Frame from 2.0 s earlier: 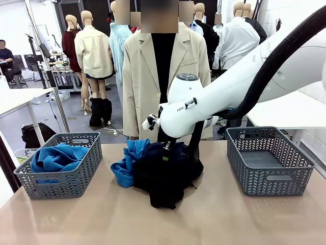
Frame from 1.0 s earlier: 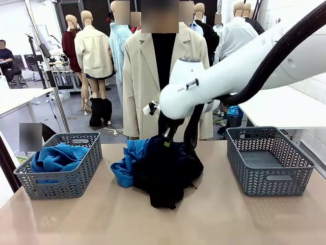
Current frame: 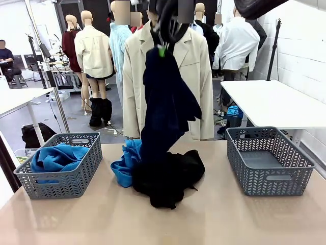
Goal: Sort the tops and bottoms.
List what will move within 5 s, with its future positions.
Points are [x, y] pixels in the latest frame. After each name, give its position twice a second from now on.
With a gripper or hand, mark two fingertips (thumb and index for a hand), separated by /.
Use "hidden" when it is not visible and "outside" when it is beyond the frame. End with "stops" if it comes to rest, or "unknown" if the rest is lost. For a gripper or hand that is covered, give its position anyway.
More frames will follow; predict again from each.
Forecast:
navy garment: [166, 106] [162, 83] [163, 81] [163, 81] [163, 82] [162, 82] [162, 82] [174, 74] [220, 55] [243, 78] [267, 100]
hand on the right: outside outside outside outside [246, 98]/[255, 102] [241, 94]/[253, 98] [240, 91]/[252, 95] [242, 87]/[252, 92] stops
robot's right gripper: [164, 54]/[163, 55] [158, 16]/[157, 16] [159, 16]/[157, 17] [159, 16]/[158, 17] [159, 16]/[158, 17] [159, 16]/[158, 17] [159, 16]/[158, 17] [171, 6]/[169, 6] outside outside [290, 10]/[289, 11]

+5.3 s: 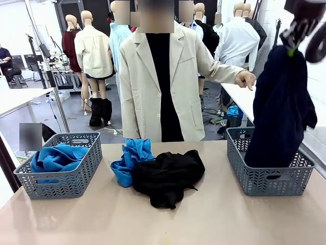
navy garment: [281, 113] [280, 107] [278, 110] [274, 138] [273, 155] [271, 158] [269, 161] stops
hand on the right: [242, 86]/[252, 90] [241, 87]/[250, 91] [240, 88]/[249, 92] [240, 89]/[249, 93] [241, 89]/[250, 93] [242, 90]/[249, 94] [242, 91]/[249, 94] [242, 91]/[249, 95] [240, 93]/[249, 97] [235, 103]/[242, 109] [220, 127]/[225, 138]
robot's left gripper: outside outside outside outside outside outside outside outside outside [1, 103]/outside [84, 108]/[79, 97]
robot's right gripper: [292, 52]/[291, 53] [290, 36]/[288, 37] [287, 43]/[286, 44] [281, 101]/[280, 102] [280, 140]/[279, 140] [280, 131]/[270, 135] [285, 130]/[268, 136] [285, 130]/[268, 136] [322, 112]/[303, 117] outside outside

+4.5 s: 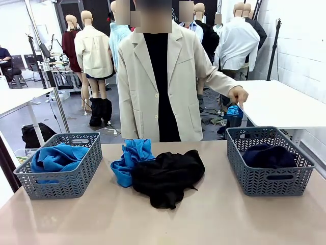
bright blue garment: [131, 162] [131, 162] [131, 162] [131, 162] [131, 162] [131, 162] [131, 162] [131, 162] [131, 162] [133, 158] [139, 146]
hand on the right: [235, 103]/[242, 109] [220, 127]/[225, 138] [211, 136]/[215, 145] [203, 144]/[206, 151] [199, 148]/[202, 154] stops
robot's left gripper: [1, 103]/outside [84, 108]/[79, 97] [92, 110]/[87, 99] [110, 125]/[99, 118] [121, 134]/[109, 127] [128, 145]/[117, 137] [140, 152]/[129, 145] [141, 154]/[131, 147] [139, 154]/[134, 151] [138, 152]/[136, 151] [136, 127]/[135, 126]

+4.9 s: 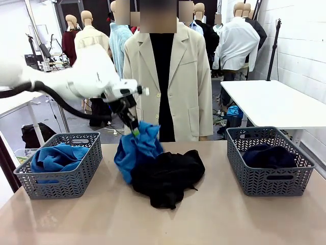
bright blue garment: [137, 152] [149, 123] [160, 94] [157, 100] [156, 100] [156, 100] [152, 91] [144, 77] [116, 62] [69, 76] [54, 106]
hand on the left: outside outside outside outside [80, 114]/[67, 115] [72, 109]/[58, 110] [75, 107]/[62, 109] [80, 103]/[69, 105] [83, 98]/[74, 101] [84, 95]/[77, 99] [85, 95]/[78, 100]
hand on the right: [200, 148]/[203, 154] [200, 148]/[203, 154] [201, 148]/[204, 155] [200, 148]/[203, 155] [199, 148]/[202, 154] [193, 145]/[196, 152] stops
robot's left gripper: [138, 136]/[136, 135] [135, 81]/[134, 80] [156, 54]/[155, 53] [155, 55]/[154, 54] [155, 55]/[154, 54] [155, 55]/[154, 54] [155, 55]/[154, 54] [152, 49]/[151, 48] [100, 13]/[98, 12] [54, 34]/[51, 33] [41, 64]/[38, 63]

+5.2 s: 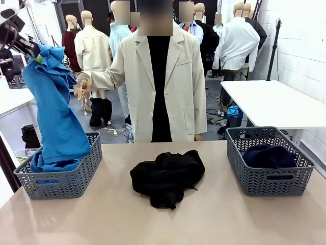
bright blue garment: [56, 105] [57, 128] [58, 146] [58, 152] [60, 153] stops
hand on the left: [86, 97]/[79, 101] [84, 98]/[78, 101] [83, 99]/[76, 102] [83, 99]/[75, 103] [83, 99]/[76, 103] [84, 99]/[77, 103] [97, 114]/[90, 119] [119, 138]/[114, 145] [134, 149]/[131, 155] stops
robot's left gripper: [42, 61]/[39, 60] [44, 89]/[41, 89] [50, 133]/[47, 133] [52, 146]/[48, 147] [50, 127]/[37, 127] [34, 97]/[14, 96] [38, 105]/[18, 103] outside [3, 98]/outside stops
robot's right gripper: outside outside outside outside outside outside outside outside [281, 91]/[268, 97] [217, 109]/[208, 115] [208, 135]/[200, 142]

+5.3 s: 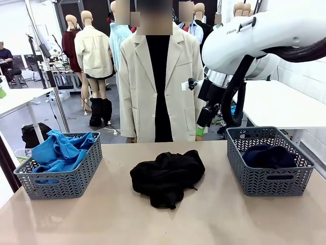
black garment: [168, 178] [168, 178] [168, 178] [168, 178] [168, 178] [167, 179] [167, 177] [166, 174] [171, 151] [171, 93] [174, 85]
robot's right gripper: [208, 127]/[200, 134] [194, 145]/[187, 153] [181, 164]/[176, 171] [181, 164]/[177, 176] [185, 165]/[179, 179] [184, 168]/[180, 177] [180, 171]/[179, 173] [176, 155]/[175, 155] [174, 103]/[173, 103] [175, 44]/[174, 44] [175, 30]/[173, 31]

